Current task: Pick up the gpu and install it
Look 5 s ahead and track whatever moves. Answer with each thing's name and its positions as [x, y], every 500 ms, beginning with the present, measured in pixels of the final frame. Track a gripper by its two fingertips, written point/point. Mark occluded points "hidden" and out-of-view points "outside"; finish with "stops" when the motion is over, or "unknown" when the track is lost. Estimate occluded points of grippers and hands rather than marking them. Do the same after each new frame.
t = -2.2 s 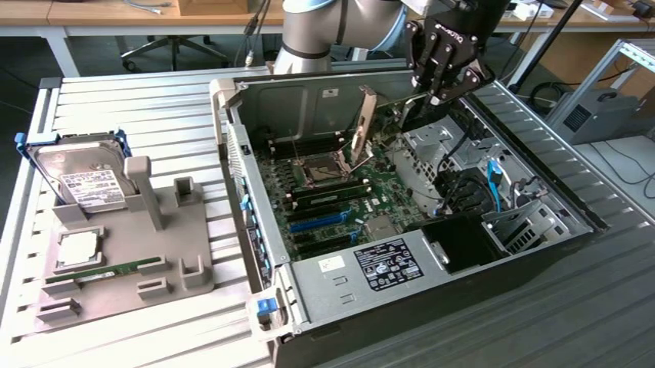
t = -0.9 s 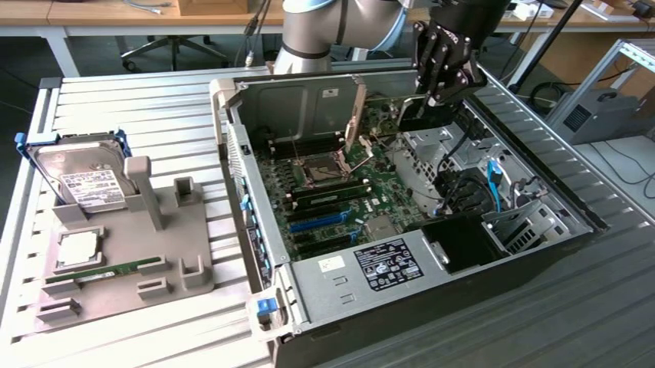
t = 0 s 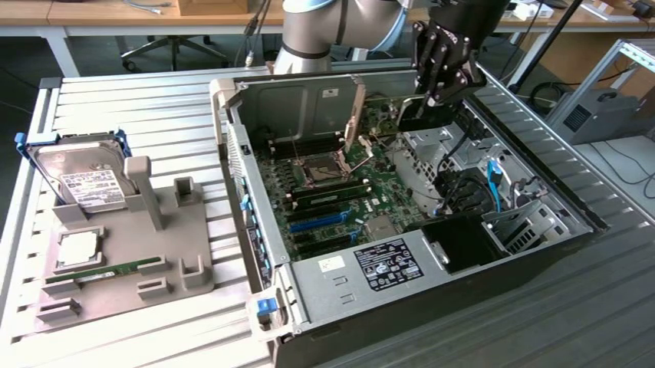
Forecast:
graphics card with metal bracket: [401, 113] [393, 115] [387, 116] [385, 116] [382, 116] [380, 116] [378, 116] stops
gripper: [419, 102]/[425, 110] [409, 103]/[414, 112] [400, 104]/[405, 113] [396, 104]/[400, 113] [396, 104]/[400, 113] [396, 104]/[400, 113] [395, 105]/[400, 113] [392, 105]/[396, 114] stops

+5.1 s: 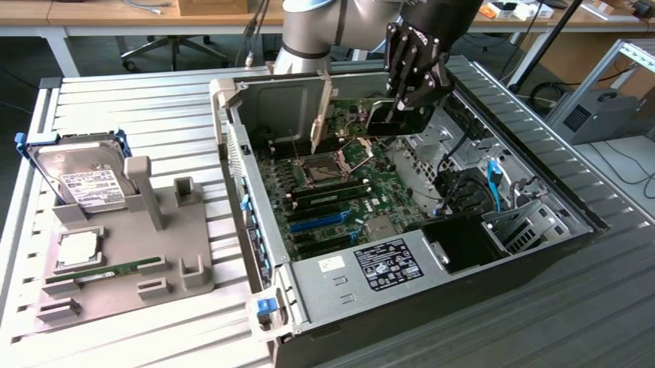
graphics card with metal bracket: [375, 117] [375, 120] [374, 122] [373, 124] [372, 126] [371, 128] [370, 131] [368, 134] [368, 135] [367, 139] [365, 143]
gripper: [389, 107]/[394, 116] [389, 108]/[394, 117] [389, 110]/[394, 119] [385, 113]/[390, 122] [384, 113]/[390, 122] [384, 114]/[389, 123] [383, 118]/[388, 127] [382, 120]/[387, 129] [382, 121]/[387, 129] [380, 125]/[386, 133] [379, 129]/[384, 138]

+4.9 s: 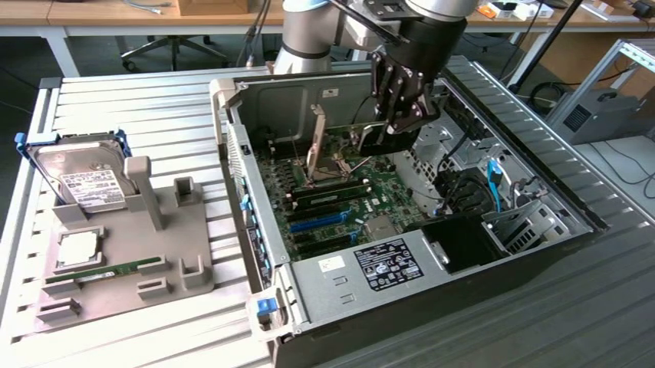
graphics card with metal bracket: [365, 142] [364, 144] [364, 147] [363, 149] [362, 151] [361, 152] [360, 153] [357, 153] [355, 156] [353, 159] [351, 161]
gripper: [379, 128]/[384, 137] [378, 131]/[383, 140] [377, 134]/[382, 143] [376, 137]/[381, 146] [376, 139]/[381, 148] [375, 140]/[380, 149] [374, 141]/[379, 149] [370, 141]/[375, 150] [368, 142]/[373, 151] [366, 147]/[371, 156] [364, 152]/[369, 161]

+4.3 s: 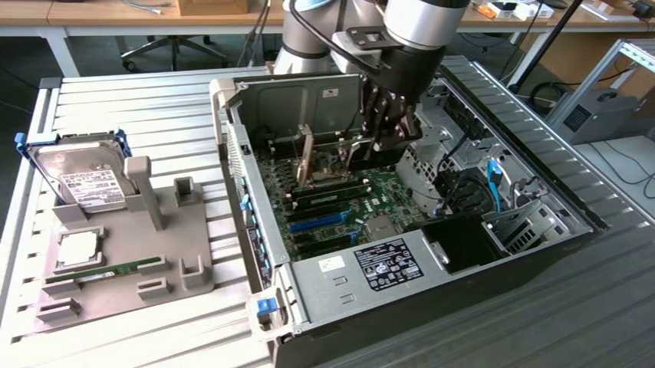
graphics card with metal bracket: [353, 157] [352, 160] [351, 163] [349, 166] [349, 167] [349, 168] [349, 169] [348, 171] [347, 172] stops
gripper: [367, 145]/[372, 154] [365, 151]/[369, 159] [364, 152]/[369, 161] [363, 155]/[368, 163] [363, 156]/[367, 165] [363, 156]/[367, 165] [362, 158]/[367, 166] [362, 159]/[367, 168] [361, 162]/[365, 170] stops

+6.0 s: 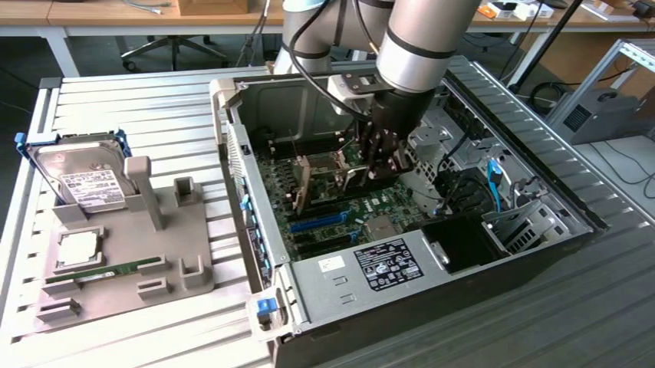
graphics card with metal bracket: [348, 182] [344, 183] [339, 184] [335, 185] [334, 187] [332, 188] [329, 190] [327, 191] stops
gripper: [363, 171]/[367, 179] [360, 171]/[364, 180] [354, 173]/[358, 181] [349, 174]/[353, 183] [349, 177]/[354, 186] [347, 178]/[351, 187] [344, 181]/[348, 190] [342, 182]/[346, 191] stops

